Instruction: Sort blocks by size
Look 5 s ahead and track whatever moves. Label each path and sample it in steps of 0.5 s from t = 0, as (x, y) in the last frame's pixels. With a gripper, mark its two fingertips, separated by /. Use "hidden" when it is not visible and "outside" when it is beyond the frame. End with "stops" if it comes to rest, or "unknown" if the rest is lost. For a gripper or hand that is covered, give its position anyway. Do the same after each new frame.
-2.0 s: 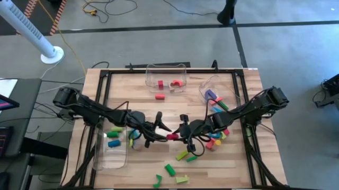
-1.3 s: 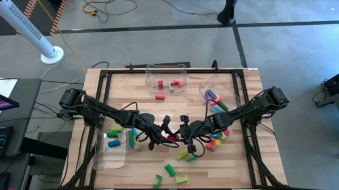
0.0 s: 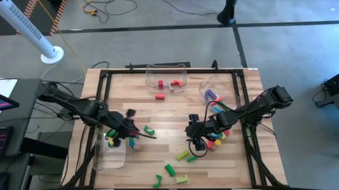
red cylinder block: (133, 133) (125, 135) (121, 136) (121, 136) (121, 136) (121, 136) (121, 136) hidden hidden hidden hidden
robot's left gripper: (140, 132)/(137, 137) (123, 132)/(122, 137) (121, 133)/(120, 138) (122, 134)/(121, 138) (122, 132)/(121, 138) (128, 128)/(127, 135) (133, 128)/(131, 135) (135, 128)/(134, 135) stops
robot's right gripper: (187, 141)/(185, 132) (188, 141)/(187, 132) (192, 146)/(190, 137) (189, 147)/(186, 137) (181, 145)/(179, 135) (165, 142)/(164, 133) (155, 140)/(154, 131) (150, 138)/(149, 129) (150, 135)/(150, 126) (151, 137)/(151, 129) (150, 135)/(151, 129)

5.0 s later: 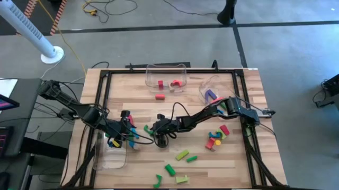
green arch block: (149, 130) (149, 130) (150, 131) (155, 127) (159, 125) (160, 124) (159, 124) (159, 124) (161, 112) (163, 87) (162, 72)
robot's left gripper: (137, 128)/(135, 135) (137, 128)/(135, 135) (137, 129)/(135, 136) (142, 126)/(140, 133) (151, 120)/(150, 126) (159, 118)/(158, 122) (160, 118)/(161, 122) (160, 119)/(160, 122) (162, 108)/(162, 112) (164, 82)/(165, 86) (163, 71)/(164, 76)
robot's right gripper: (150, 135)/(151, 129) (151, 135)/(151, 132) (153, 136)/(153, 134) (157, 134)/(157, 131) (161, 132)/(161, 129) (161, 131)/(160, 128) (160, 130)/(159, 127) (160, 129)/(160, 126) (171, 127)/(171, 121) (183, 137)/(183, 131) (185, 140)/(184, 135)

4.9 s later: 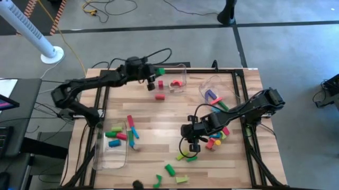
green arch block: (160, 71) (167, 73) (166, 74) hidden hidden (155, 76) stops
robot's left gripper: (161, 70)/(162, 75) (166, 73)/(167, 77) (164, 75)/(165, 79) (164, 74)/(165, 80) (161, 76)/(162, 83) (155, 97)/(153, 105) (147, 120)/(143, 129) (145, 128)/(140, 136) (147, 133)/(143, 142) (152, 139)/(147, 147) (154, 142)/(149, 150)
robot's right gripper: (185, 140)/(185, 135) (186, 143)/(186, 138) (187, 143)/(187, 138) (187, 143)/(187, 138) (188, 143)/(187, 138) (189, 146)/(188, 141) (189, 147)/(188, 141) (190, 147)/(188, 142) (190, 150)/(188, 144) (189, 151)/(187, 146) (189, 156)/(186, 148)

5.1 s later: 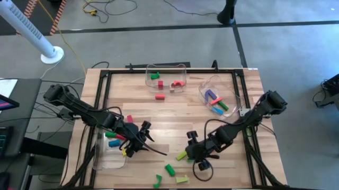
robot's left gripper: (154, 142)/(149, 150) (154, 148)/(148, 156) stops
robot's right gripper: (188, 159)/(185, 150) (185, 163)/(181, 155) (183, 168)/(180, 161) (182, 174)/(179, 166) (187, 180)/(183, 173) (187, 170)/(184, 163) (182, 162)/(179, 155) (184, 160)/(182, 153) (190, 156)/(188, 149) (194, 157)/(192, 149) (196, 154)/(195, 149)

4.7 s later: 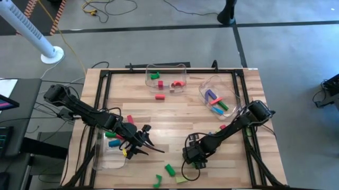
long lime block: hidden hidden (185, 146) (178, 141) (171, 135) (168, 131) (168, 130) (169, 129) (169, 126) (169, 123) (169, 121)
robot's left gripper: (153, 147)/(149, 155) (154, 146)/(149, 154) (157, 142)/(153, 150) (163, 133)/(160, 142) (165, 129)/(163, 138) (166, 127)/(164, 134) (165, 129)/(164, 132) (165, 129)/(165, 132) (167, 124)/(166, 127) (166, 120)/(166, 122) (165, 120)/(165, 123)
robot's right gripper: (195, 156)/(194, 149) (197, 153)/(196, 149) (194, 151)/(193, 147) (180, 140)/(180, 137) (172, 136)/(172, 132) (169, 133)/(169, 130) (169, 131)/(169, 127) (169, 131)/(169, 127) (176, 130)/(176, 125) (178, 129)/(179, 123) (176, 125)/(177, 119)

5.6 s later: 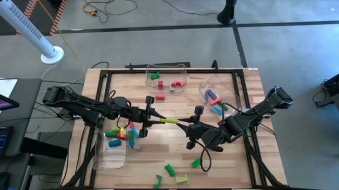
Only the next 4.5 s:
long lime block: (169, 121) (169, 121) (169, 121) (169, 121) (169, 121) (169, 121) (170, 121) (181, 118) (200, 102) hidden
robot's left gripper: (165, 120)/(165, 123) (165, 121)/(165, 124) (165, 120)/(165, 123) (165, 120)/(165, 123) (166, 120)/(165, 123) (166, 120)/(165, 123) (166, 121)/(166, 124) (167, 118)/(166, 125) (166, 122)/(164, 129) (163, 129)/(160, 136)
robot's right gripper: (177, 123)/(178, 118) (176, 125)/(178, 117) (173, 127)/(174, 120) (173, 124)/(173, 120) (173, 123)/(174, 119) (174, 122)/(175, 118) (175, 122)/(176, 118) (183, 120)/(184, 116) (206, 103)/(207, 100) (217, 99)/(219, 97)

